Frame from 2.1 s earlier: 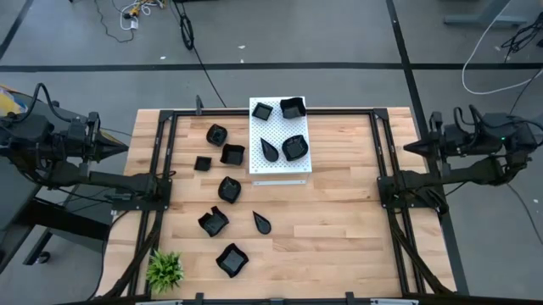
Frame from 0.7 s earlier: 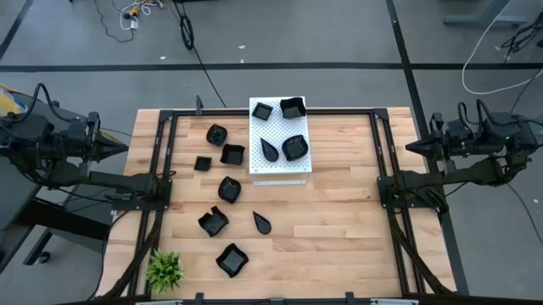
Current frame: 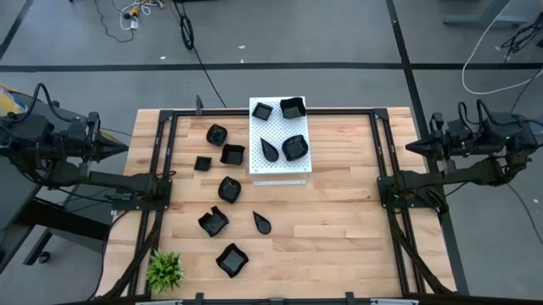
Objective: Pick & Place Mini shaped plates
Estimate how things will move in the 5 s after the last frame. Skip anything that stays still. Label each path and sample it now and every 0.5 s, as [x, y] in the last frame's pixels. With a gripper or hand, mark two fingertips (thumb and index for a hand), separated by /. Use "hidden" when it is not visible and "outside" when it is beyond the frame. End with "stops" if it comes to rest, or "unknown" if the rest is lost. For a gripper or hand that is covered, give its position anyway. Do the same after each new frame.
robot's left gripper: [129, 148]/[129, 149] [129, 148]/[129, 149] [129, 146]/[129, 146] [129, 146]/[129, 146] [129, 145]/[129, 145] [129, 135]/[129, 135] [128, 131]/[129, 139] [125, 134]/[126, 147] [138, 128]/[142, 141] [151, 135]/[156, 146] [165, 133]/[171, 144]

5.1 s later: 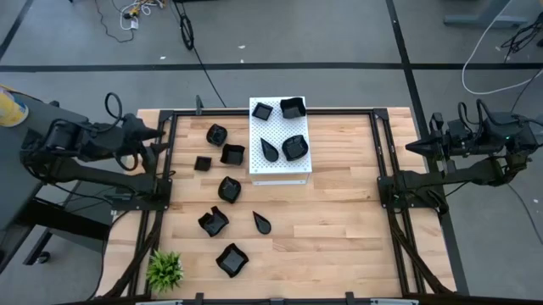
human hand: outside outside outside outside outside outside [148, 284]/[168, 279] [154, 287]/[177, 280] [155, 288]/[178, 280] [157, 292]/[178, 286] outside
robot's left gripper: [166, 133]/[172, 143] [165, 130]/[171, 141] [166, 128]/[174, 139] [181, 125]/[187, 136] [195, 123]/[202, 132] [189, 116]/[198, 122] [195, 119]/[204, 123] [196, 134]/[204, 138] [202, 133]/[211, 135] [204, 133]/[213, 136] [202, 138]/[212, 140]

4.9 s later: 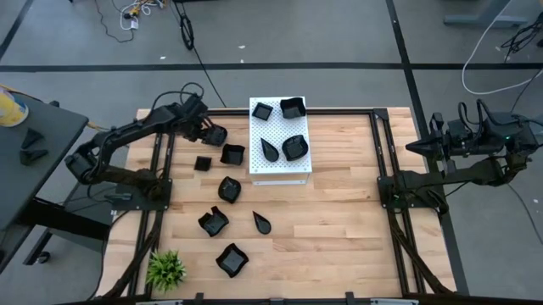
robot's left gripper: [202, 136]/[211, 139] [206, 134]/[215, 136] [209, 146]/[218, 145] [206, 146]/[214, 142] [207, 145]/[215, 140] [209, 144]/[216, 140] [210, 144]/[215, 141] [212, 143]/[214, 142] [213, 143]/[214, 143] [213, 140]/[213, 140] [207, 136]/[207, 136]

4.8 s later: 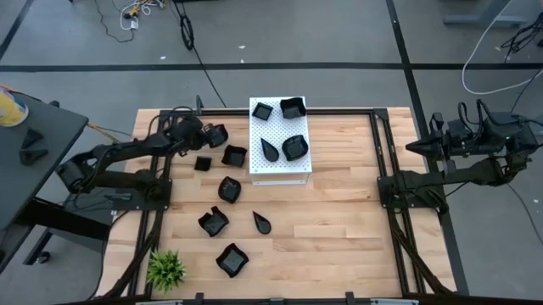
black rounded mini plate: [217, 136] [220, 125] [236, 111] [265, 117] [281, 132] [287, 141] [293, 142] [299, 142] [297, 142] stops
robot's left gripper: [208, 138]/[209, 138] [212, 127]/[213, 127] [227, 113]/[228, 113] [256, 119]/[256, 119] [273, 132]/[273, 132] [276, 144]/[276, 143] [284, 137]/[284, 137] [287, 142]/[288, 142] stops

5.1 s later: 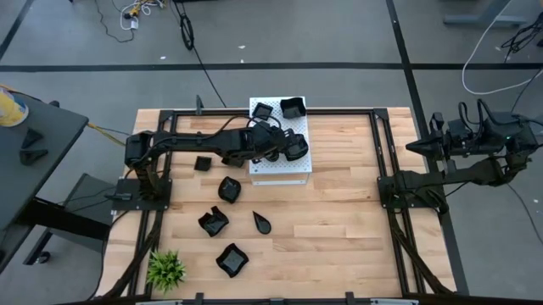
robot's left gripper: [285, 145]/[288, 143] [285, 147]/[289, 145] [287, 146]/[291, 145] [286, 155]/[290, 153] [281, 155]/[285, 154] [263, 145]/[268, 145] [245, 149]/[249, 149] [225, 160]/[229, 160] [214, 156]/[218, 157] [211, 155]/[221, 157] [219, 146]/[229, 148]

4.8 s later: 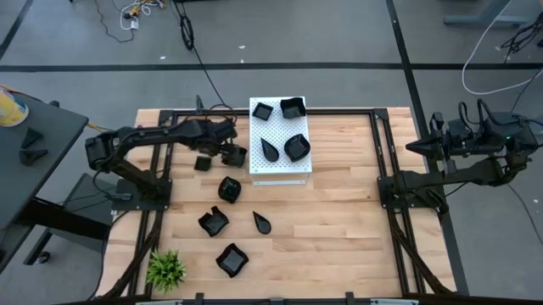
black wavy square mini plate: [234, 156] [234, 156] [234, 156] [234, 156] [234, 156] [234, 156] [234, 156] [233, 156] [230, 155] [226, 151] [229, 134]
robot's left gripper: [216, 149]/[227, 152] [218, 144]/[228, 147] [220, 147]/[230, 149] [220, 146]/[230, 148] [221, 153]/[231, 155] [221, 155]/[231, 157] [224, 156]/[228, 157] [223, 159]/[224, 159] [222, 155]/[223, 155] [216, 152]/[217, 152] [218, 134]/[218, 134]

